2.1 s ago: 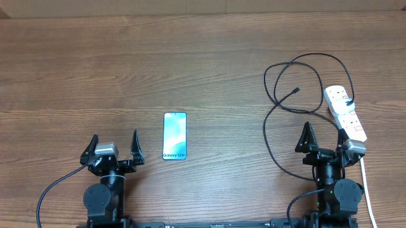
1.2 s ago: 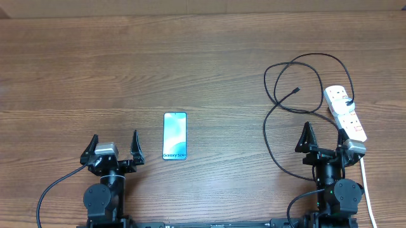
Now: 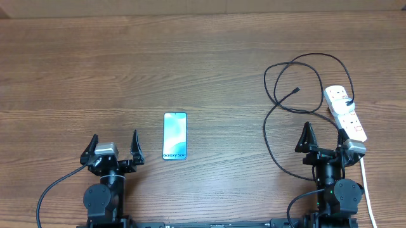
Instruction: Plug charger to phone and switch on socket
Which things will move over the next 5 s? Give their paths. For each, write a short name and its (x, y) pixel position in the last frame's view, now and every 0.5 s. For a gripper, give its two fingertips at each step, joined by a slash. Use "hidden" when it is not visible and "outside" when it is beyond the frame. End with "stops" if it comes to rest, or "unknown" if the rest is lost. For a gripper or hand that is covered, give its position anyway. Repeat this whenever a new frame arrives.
robot's left gripper: (97, 136)/(132, 132) (98, 135)/(132, 132) (106, 136)/(139, 135) (102, 115)/(139, 115) (126, 92)/(164, 94) (143, 97)/(178, 100) (147, 110)/(181, 107) (149, 128)/(181, 124) (152, 135)/(181, 131) (154, 133)/(183, 131) (159, 132)/(188, 132)

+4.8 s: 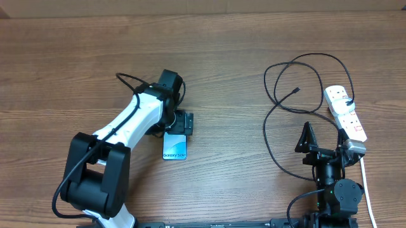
robot's left gripper: (159, 131)/(188, 131) (158, 137)/(187, 136) (158, 140)/(187, 138) (159, 140)/(184, 139) (162, 140)/(182, 138) (158, 139)/(187, 136) (158, 138)/(187, 135) (160, 135)/(186, 133) (159, 138)/(185, 136) (163, 139)/(181, 138) (163, 139)/(182, 138)

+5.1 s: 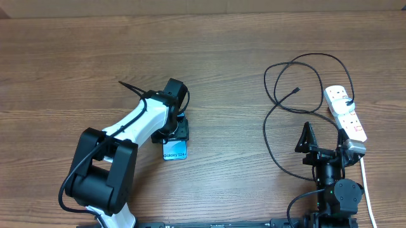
blue-screen smartphone: (174, 136) (174, 137) (176, 129) (181, 118) (193, 112) (184, 107) (186, 104) (191, 103) (192, 103) (192, 103) (183, 105)
robot's left gripper: (163, 139)/(182, 138) (163, 140)/(182, 139) (164, 132)/(183, 131) (170, 120)/(189, 119) (183, 116)/(201, 111) (176, 114)/(192, 103) (180, 112)/(193, 97) (185, 111)/(197, 96) (186, 110)/(198, 95) (185, 110)/(197, 96) (173, 114)/(187, 103)

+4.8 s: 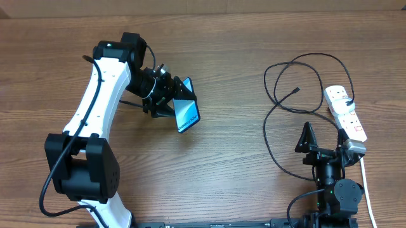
blue-screen smartphone: (185, 106) (180, 105) (180, 104) (179, 106) (179, 105) (179, 103) (179, 99) (179, 96) stops
robot's left gripper: (178, 113)/(191, 101) (171, 111)/(186, 101) (171, 111)/(186, 101) (171, 112)/(186, 102) (171, 112)/(186, 102) (171, 110)/(186, 98) (172, 106)/(186, 94) (173, 103)/(187, 91) stops
robot's right gripper: (308, 124)/(339, 130) (283, 132)/(298, 131) (269, 144)/(282, 144) (286, 135)/(309, 143) (271, 129)/(289, 131) (233, 129)/(249, 125) (199, 121)/(216, 117) (189, 109)/(206, 109) (182, 100)/(196, 101) (179, 93)/(192, 95) (178, 93)/(187, 95)

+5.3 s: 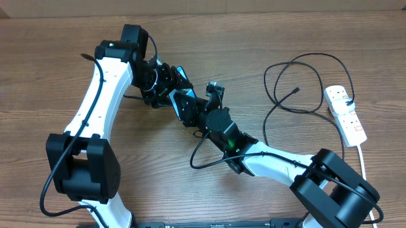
blue-screen smartphone: (180, 94) (180, 92) (179, 90) (177, 90) (184, 94) (189, 103) (188, 113) (194, 113) (199, 113) (201, 115) (202, 116)
robot's left gripper: (174, 101)/(188, 89) (174, 101)/(188, 89) (174, 100)/(187, 88) (171, 103)/(193, 84) (159, 84)/(177, 62) (133, 84)/(151, 62) (123, 90)/(147, 72) (125, 109)/(159, 95) (121, 105)/(152, 84) (131, 107)/(159, 84) (155, 114)/(184, 92)
robot's right gripper: (177, 96)/(184, 96) (176, 100)/(180, 100) (178, 99)/(180, 99) (177, 100)/(178, 100) (191, 101)/(191, 101) (192, 109)/(192, 109) (194, 117)/(194, 117) (203, 115)/(203, 115) stops

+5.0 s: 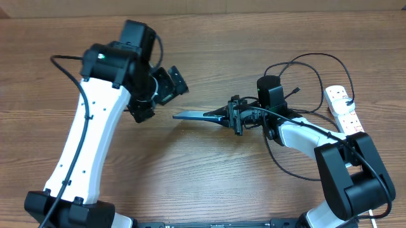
blue-screen smartphone: (202, 116) (199, 103) (198, 99) (198, 99) (196, 100) (192, 102) (189, 102) (186, 102) (186, 101) (182, 103) (181, 103)
robot's left gripper: (155, 114)/(184, 92) (137, 123)/(162, 96) (107, 138)/(128, 107) (160, 119)/(166, 94) (172, 113)/(178, 88) (176, 114)/(184, 90) (174, 112)/(181, 91) (180, 113)/(184, 94) (179, 112)/(180, 98) (179, 103)/(179, 99) (178, 101)/(178, 101)
robot's right gripper: (205, 117)/(205, 117) (203, 102)/(203, 102) (203, 101)/(203, 101) (203, 102)/(203, 102) (204, 100)/(204, 100) (198, 105)/(198, 105) (198, 105)/(198, 105) (191, 108)/(191, 109) (189, 104)/(189, 104) (186, 107)/(186, 107) (185, 105)/(185, 109)

